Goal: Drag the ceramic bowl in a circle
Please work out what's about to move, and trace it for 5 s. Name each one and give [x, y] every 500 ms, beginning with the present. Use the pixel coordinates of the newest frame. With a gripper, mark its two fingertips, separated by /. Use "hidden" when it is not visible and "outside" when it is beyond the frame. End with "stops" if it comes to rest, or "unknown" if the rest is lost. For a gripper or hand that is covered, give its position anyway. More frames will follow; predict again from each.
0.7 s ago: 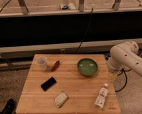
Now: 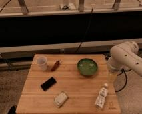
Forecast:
robot's right gripper: [110, 82]/[105, 66] [110, 82]/[105, 66] [109, 82]/[105, 66] [105, 81]/[100, 65] [103, 80]/[96, 65] [100, 80]/[94, 65] [99, 81]/[92, 67] [98, 82]/[92, 68] [98, 83]/[91, 70] [98, 83]/[91, 71] [96, 82]/[91, 73]

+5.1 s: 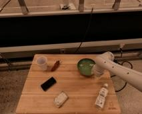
green ceramic bowl: [87, 67] [88, 71] [83, 73] [80, 73] [77, 73] [73, 72] [71, 71] [75, 71] [73, 71] stops
robot's right gripper: [96, 81]/[91, 74] [93, 79]/[92, 78] [90, 81]/[89, 80] [87, 81]/[86, 80] [84, 80]/[83, 79] [80, 79]/[79, 78] [78, 78]/[77, 77] [83, 77]/[82, 76] [80, 76]/[79, 76] [80, 76]/[79, 76] [81, 75]/[81, 75]

